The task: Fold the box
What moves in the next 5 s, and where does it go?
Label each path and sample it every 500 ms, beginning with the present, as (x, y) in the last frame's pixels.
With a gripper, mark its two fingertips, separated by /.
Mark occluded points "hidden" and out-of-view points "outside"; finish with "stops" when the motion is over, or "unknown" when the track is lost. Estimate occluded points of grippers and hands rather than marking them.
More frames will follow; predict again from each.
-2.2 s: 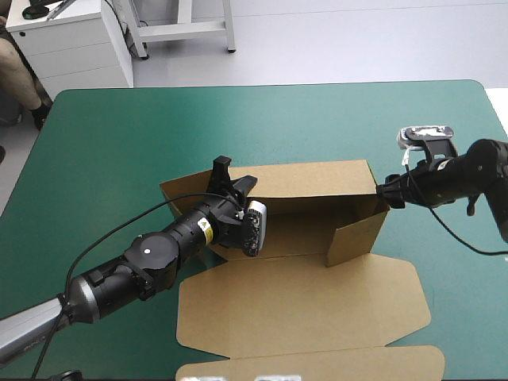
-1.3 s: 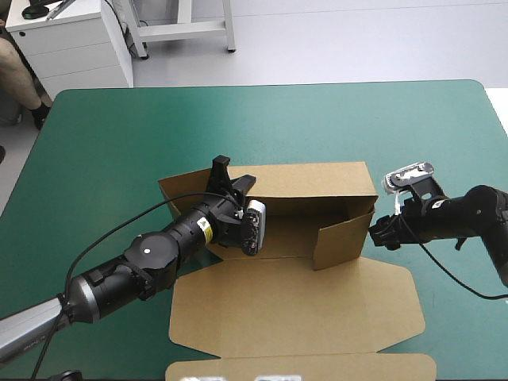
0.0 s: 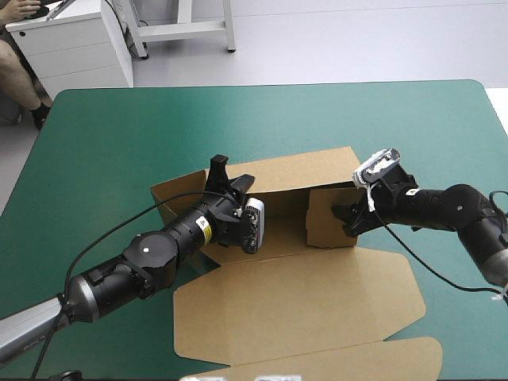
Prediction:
brown cardboard box: (299, 269) (300, 268) (306, 263) (311, 258) (312, 260) (313, 260) (315, 261) (318, 262) (318, 258) (314, 248) (311, 243)
left gripper: (229, 179)/(236, 191) (231, 180)/(237, 193) (252, 194)/(269, 211) (273, 208)/(299, 229) (218, 174)/(245, 227) (153, 150)/(181, 192) (120, 157)/(148, 185) (110, 179)/(139, 208) (105, 191)/(134, 220) (106, 189)/(134, 218) (106, 187)/(135, 216)
right gripper: (332, 209)/(345, 230) (353, 196)/(348, 222) (361, 191)/(351, 209) (369, 186)/(353, 195) (369, 187)/(353, 199) (369, 187)/(353, 201) (372, 187)/(355, 198) (377, 186)/(359, 194) (374, 176)/(354, 180) (361, 154)/(341, 152) (355, 146)/(334, 139)

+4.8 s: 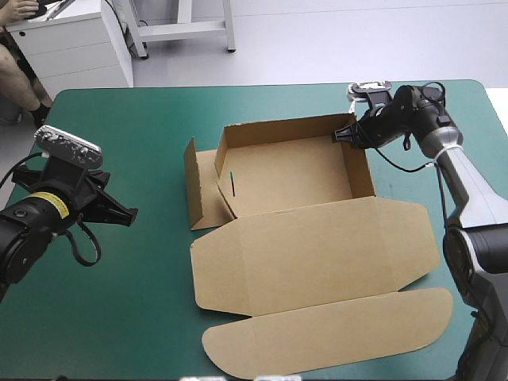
brown cardboard box: (311, 242) (310, 244) (309, 246) (308, 248) (309, 248) (318, 238) (350, 197) (362, 175) (349, 178) (335, 181) (329, 182)
left gripper: (106, 187)/(135, 217) (107, 187)/(135, 216) (107, 186)/(135, 215) (107, 186)/(136, 214) (107, 186)/(136, 214) (107, 185)/(136, 214) (107, 184)/(134, 213) (114, 181)/(133, 193) (121, 171)/(125, 175) (151, 167)/(153, 171) (179, 165)/(180, 169)
right gripper: (355, 143)/(333, 137) (355, 148)/(335, 141) (356, 154)/(338, 144) (356, 160)/(339, 147) (356, 169)/(334, 155) (365, 147)/(339, 140) (417, 115)/(394, 114) (453, 101)/(431, 100) (450, 101)/(428, 100) (439, 103)/(417, 103) (431, 104)/(410, 106)

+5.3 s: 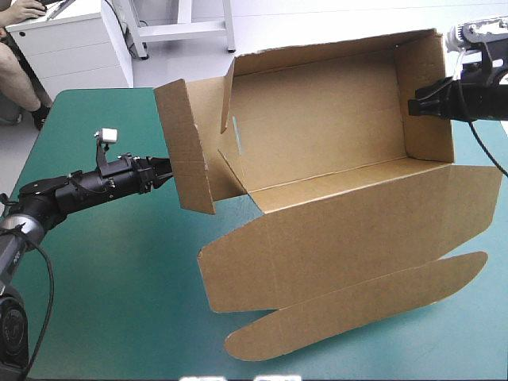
brown cardboard box: (330, 183) (333, 185) (334, 196) (311, 185) (293, 178) (290, 172) (289, 187) (288, 235) (278, 260) (267, 267) (271, 269)
left gripper: (189, 163)/(190, 167) (211, 161)/(212, 167) (205, 143)/(211, 154) (197, 141)/(211, 151) (198, 136)/(212, 146) (206, 128)/(221, 138) (210, 137)/(228, 145) (207, 170)/(233, 174) (201, 188)/(232, 191) (195, 194)/(227, 198) (200, 209)/(226, 208)
right gripper: (430, 105)/(409, 107) (430, 106)/(409, 108) (400, 113)/(378, 115) (364, 108)/(343, 110) (347, 105)/(325, 106) (349, 102)/(327, 102) (348, 112)/(324, 111) (342, 143)/(314, 139) (333, 163)/(303, 157) (323, 176)/(294, 167) (316, 183)/(291, 168)

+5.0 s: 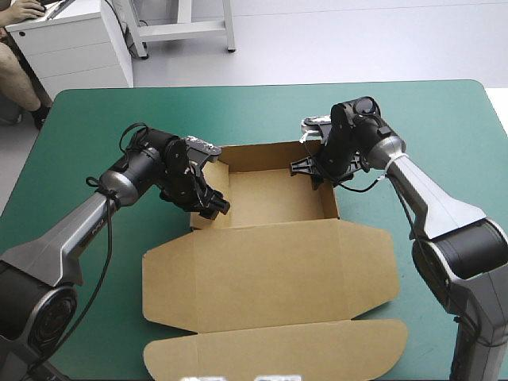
brown cardboard box: (271, 269) (271, 268) (271, 268) (271, 268) (292, 254) (328, 229) (371, 207) (417, 206) (432, 211) (439, 214) (439, 214)
left gripper: (200, 209)/(226, 209) (202, 202)/(224, 196) (153, 199)/(172, 218) (104, 196)/(119, 242) (92, 223)/(109, 271) (109, 272)/(129, 303) (123, 312)/(146, 330) (125, 310)/(147, 329) (128, 306)/(149, 326) (132, 300)/(153, 320) (137, 292)/(157, 313)
right gripper: (317, 183)/(291, 168) (305, 179)/(294, 162) (304, 180)/(292, 164) (303, 181)/(291, 165) (329, 165)/(314, 152) (373, 138)/(355, 127) (430, 117)/(408, 107) outside outside outside outside

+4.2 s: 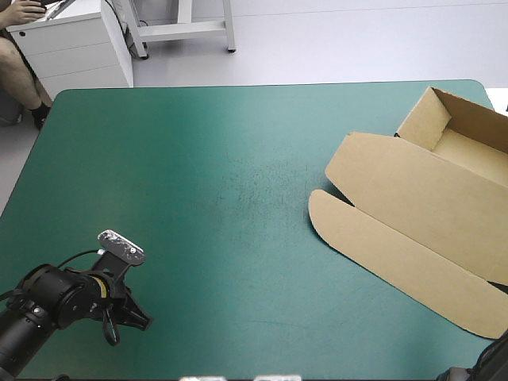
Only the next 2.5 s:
left gripper: (129, 304)/(150, 325) (134, 296)/(155, 317) (139, 288)/(159, 309) (140, 280)/(159, 305) (134, 284)/(150, 319) (129, 296)/(144, 337)
right gripper: outside outside outside (401, 180)/(379, 177) (410, 263)/(390, 268) (412, 306)/(392, 314)

